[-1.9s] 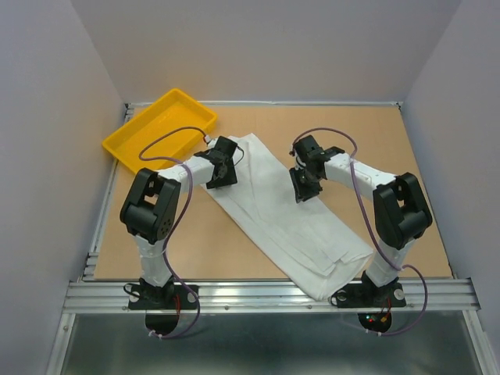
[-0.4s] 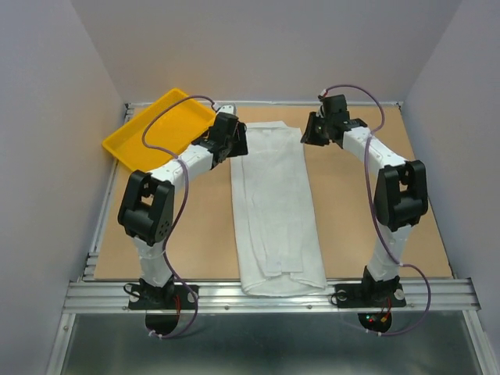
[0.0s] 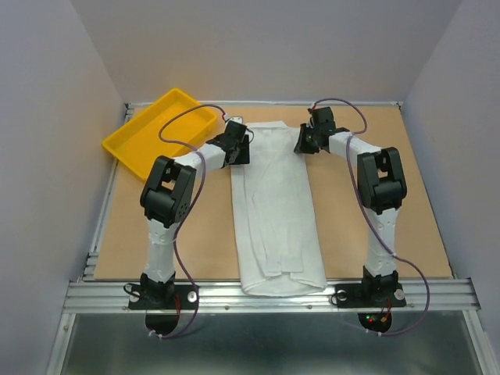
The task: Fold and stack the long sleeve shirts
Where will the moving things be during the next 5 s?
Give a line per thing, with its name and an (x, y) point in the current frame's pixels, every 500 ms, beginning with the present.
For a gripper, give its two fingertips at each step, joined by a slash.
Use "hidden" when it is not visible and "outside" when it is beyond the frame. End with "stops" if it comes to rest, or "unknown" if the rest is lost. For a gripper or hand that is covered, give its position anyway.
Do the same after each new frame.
white long sleeve shirt: (277, 211) (278, 203) (278, 194) (278, 192) (278, 189) (277, 184) stops
robot's left gripper: (229, 160)/(244, 160) (240, 143)/(255, 143) (229, 141)/(252, 139) (220, 218)/(236, 216) (230, 218)/(245, 215) (232, 233)/(248, 226) (234, 244)/(249, 238) (240, 246)/(255, 241) (235, 249)/(253, 243) stops
robot's right gripper: (295, 150)/(296, 151) (303, 142)/(305, 142) (312, 129)/(326, 132) (302, 214)/(306, 215) (308, 212)/(309, 213) (315, 190)/(328, 194) (317, 234)/(327, 240) (311, 238)/(321, 247) (305, 241)/(312, 247) (311, 246)/(311, 246) (312, 246)/(312, 246)

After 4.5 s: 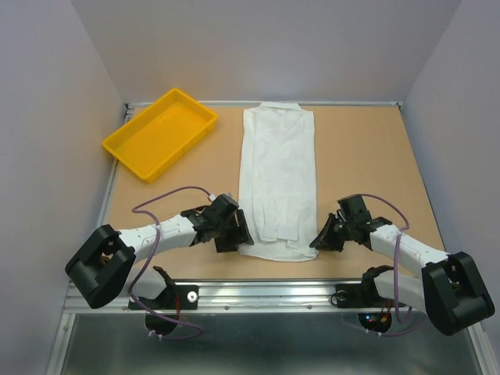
white long sleeve shirt: (278, 184) (278, 185) (277, 186) (277, 184) (275, 166) (273, 156) (272, 152) (272, 148) stops
robot's left gripper: (235, 248)/(251, 242) (238, 247)/(249, 243) (242, 247)/(242, 247) (242, 242)/(242, 242) (239, 190)/(239, 190) (238, 165)/(238, 165) (239, 160)/(239, 160) (239, 154)/(240, 154) (236, 145)/(243, 144) (227, 128)/(248, 122) (189, 162)/(211, 152)
robot's right gripper: (311, 246)/(311, 246) (312, 246)/(312, 246) (313, 240)/(313, 240) (315, 235)/(315, 235) (306, 190)/(306, 190) (305, 173)/(305, 173) (303, 170)/(303, 170) (302, 165)/(304, 166) (304, 152)/(312, 156) (285, 140)/(297, 139) (238, 187)/(247, 182)

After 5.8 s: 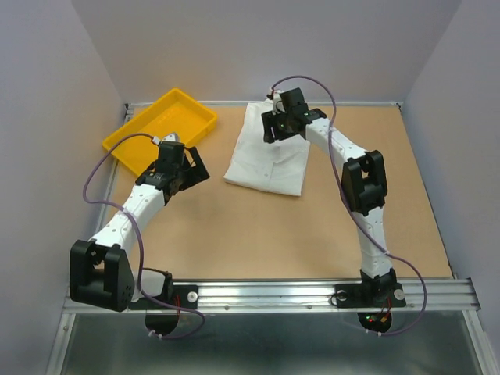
robot's left gripper: (185, 184)/(206, 174) (189, 184)/(210, 175) (190, 188)/(211, 179) (189, 189)/(210, 180) (189, 189)/(210, 180) (189, 191)/(211, 182) (189, 194)/(210, 185) (189, 194)/(210, 185) (189, 196)/(210, 187) (189, 196)/(211, 187) (194, 192)/(215, 184)
robot's right gripper: (263, 141)/(275, 137) (270, 161)/(274, 159) (270, 172)/(273, 171) (276, 137)/(285, 137) (276, 141)/(285, 143) (259, 144)/(271, 149) (266, 148)/(278, 154) (261, 149)/(272, 155) (247, 130)/(257, 133) (257, 139)/(266, 142) (281, 149)/(288, 152)

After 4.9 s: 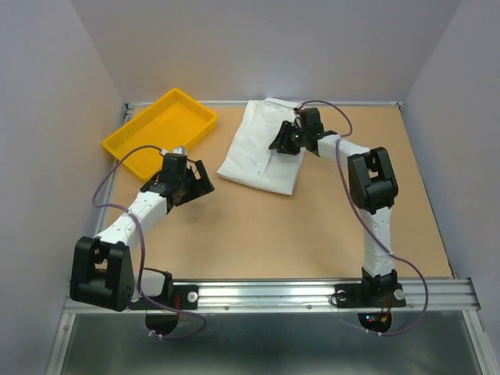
white long sleeve shirt: (266, 146) (266, 146) (266, 146) (267, 155) (266, 168) (264, 177) (264, 178) (263, 178) (265, 180) stops
robot's left gripper: (192, 196)/(213, 188) (202, 173)/(221, 166) (214, 171)/(229, 165) (221, 172)/(224, 171) (222, 209)/(225, 207) (217, 191)/(234, 184) (245, 177)/(249, 175) (227, 186)/(233, 182) (230, 217)/(236, 213) (225, 223)/(230, 219) (233, 214)/(237, 211)
robot's right gripper: (270, 148)/(277, 150) (291, 146)/(299, 151) (291, 176)/(298, 183) (290, 188)/(291, 188) (299, 211)/(299, 211) (297, 181)/(302, 184) (283, 170)/(287, 173) (292, 173)/(295, 176) (253, 195)/(257, 196) (257, 214)/(260, 216) (249, 216)/(251, 217)

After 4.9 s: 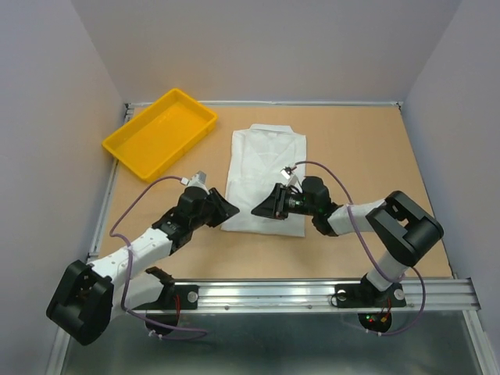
robot's left gripper: (232, 212)/(238, 209) (229, 222)/(231, 220) (238, 215)/(246, 211) (243, 222)/(247, 219) (232, 202)/(241, 196) (240, 181)/(246, 177) (230, 181)/(235, 178) (220, 178)/(235, 171) (227, 193)/(237, 191) (228, 190)/(233, 189) (225, 186)/(235, 184)
robot's right gripper: (250, 212)/(253, 213) (254, 233)/(256, 234) (257, 220)/(259, 221) (289, 229)/(290, 230) (289, 192)/(290, 193) (273, 183)/(274, 184) (292, 183)/(294, 185) (303, 175)/(306, 177) (300, 185)/(304, 186) (303, 188)/(306, 189) (289, 202)/(293, 201)

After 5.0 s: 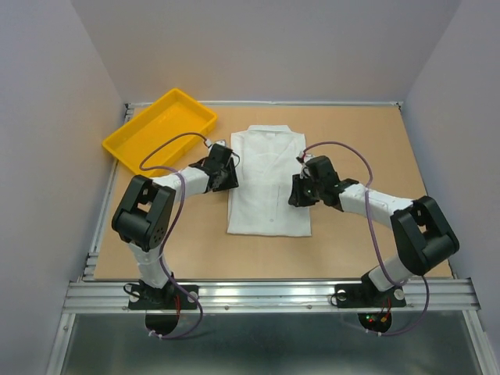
white long sleeve shirt: (269, 182) (264, 189) (260, 193) (259, 194) (261, 192) (268, 184) (271, 178) (271, 178) (270, 180) (268, 181) (266, 183)
robot's left gripper: (225, 186)/(235, 184) (232, 165)/(241, 164) (194, 143)/(215, 134) (192, 222)/(210, 210) (208, 217)/(214, 212) (213, 197)/(215, 195) (213, 193)/(216, 192) (209, 193)/(218, 187) (195, 195)/(210, 180) (213, 203)/(226, 187) (218, 200)/(219, 199)
robot's right gripper: (289, 202)/(293, 202) (254, 229)/(258, 227) (241, 204)/(248, 200) (254, 203)/(263, 197) (254, 205)/(264, 198) (239, 231)/(250, 218) (232, 239)/(240, 226) (238, 228)/(238, 228) (235, 213)/(235, 213) (227, 213)/(227, 213) (225, 214)/(225, 214)

